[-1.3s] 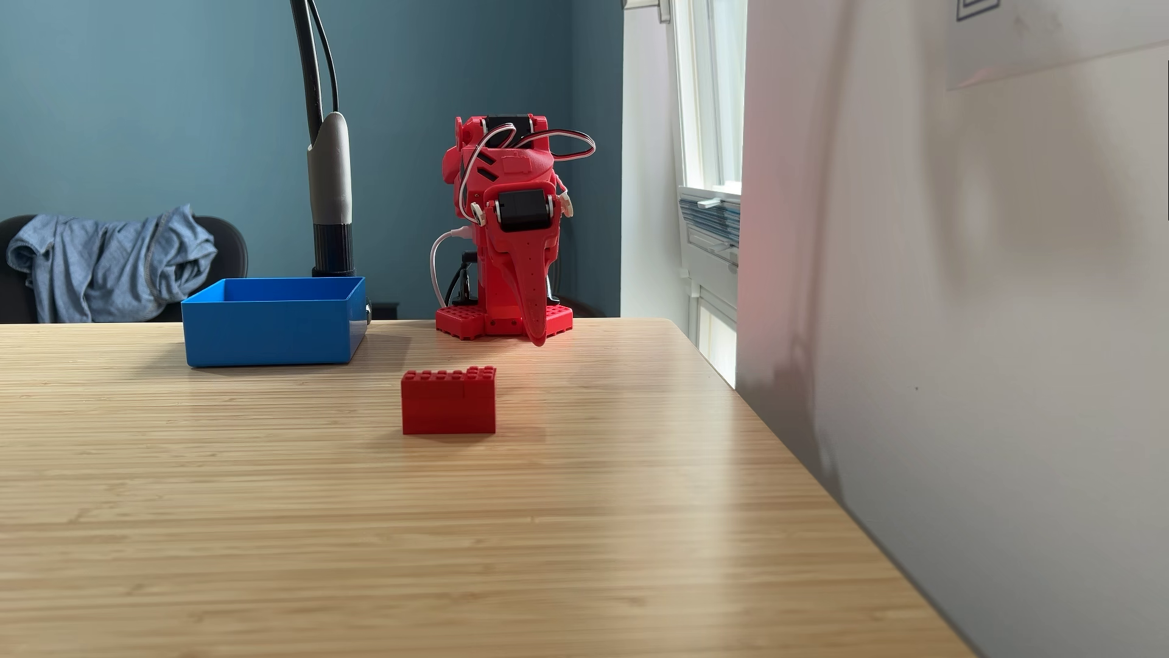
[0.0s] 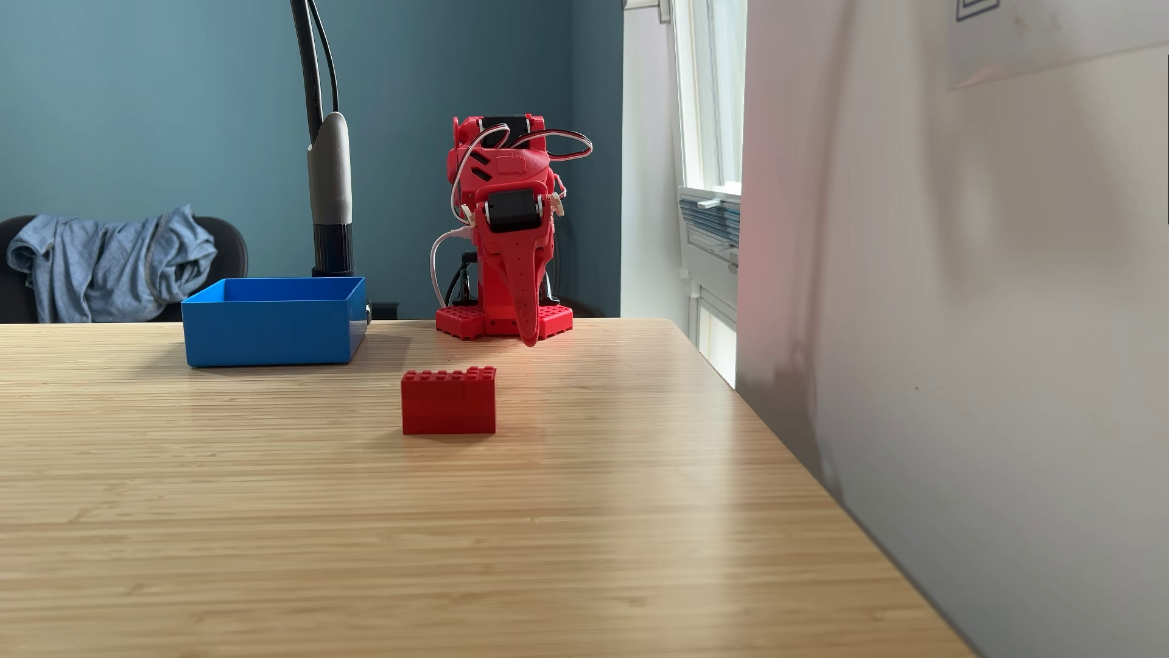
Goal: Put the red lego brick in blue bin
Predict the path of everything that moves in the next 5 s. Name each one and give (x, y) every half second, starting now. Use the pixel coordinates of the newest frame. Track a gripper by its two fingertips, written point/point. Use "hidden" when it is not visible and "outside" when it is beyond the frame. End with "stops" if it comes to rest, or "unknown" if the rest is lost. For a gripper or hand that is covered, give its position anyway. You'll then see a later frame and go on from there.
red lego brick: (449, 400) (449, 400) (449, 400) (449, 400) (449, 400) (449, 400) (449, 400) (440, 389) (395, 334) (350, 280) (309, 242)
gripper: (530, 354)/(530, 354) (538, 295)/(538, 295) (524, 247)/(524, 247) (469, 260)/(452, 248) (456, 315)/(434, 314) (450, 359)/(430, 370) (447, 408)/(432, 423) (446, 429)/(440, 435) (436, 422)/(429, 430) (358, 315)/(346, 319) (308, 264)/(295, 265)

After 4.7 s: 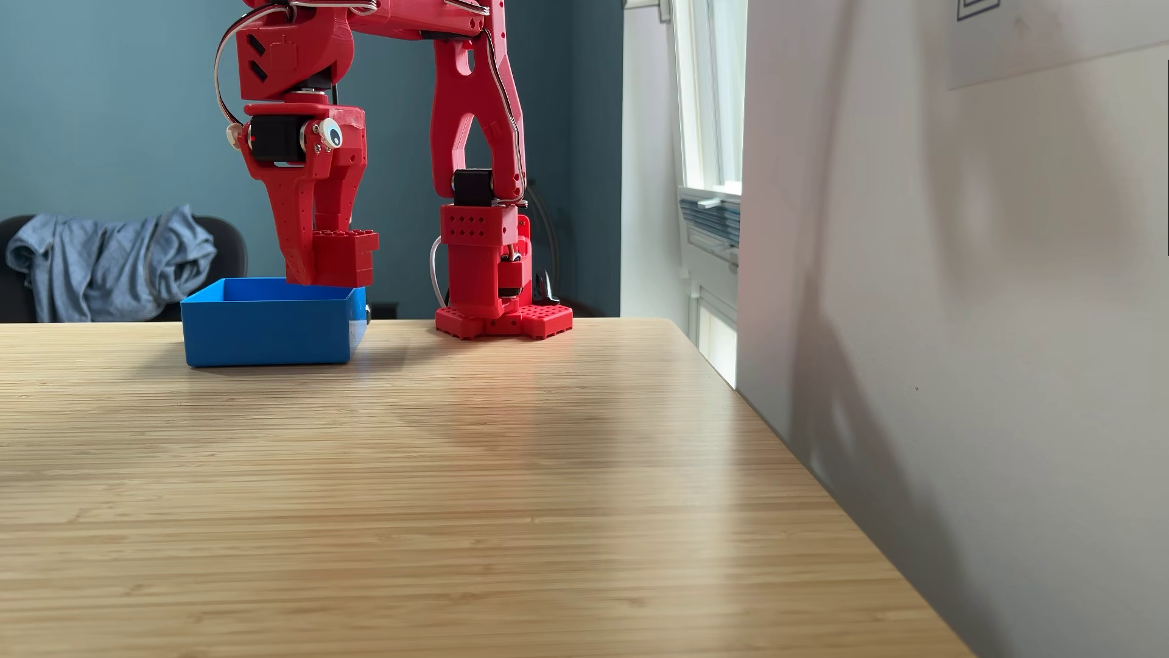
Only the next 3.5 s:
red lego brick: (332, 258) (294, 232) (285, 236) (291, 304) hidden hidden hidden hidden
gripper: (335, 289)/(323, 292) (297, 261)/(284, 263) (288, 262)/(277, 265) (290, 329)/(280, 332) (291, 351)/(277, 354) (317, 298)/(300, 305) (336, 247)/(336, 247) (414, 221)/(414, 221)

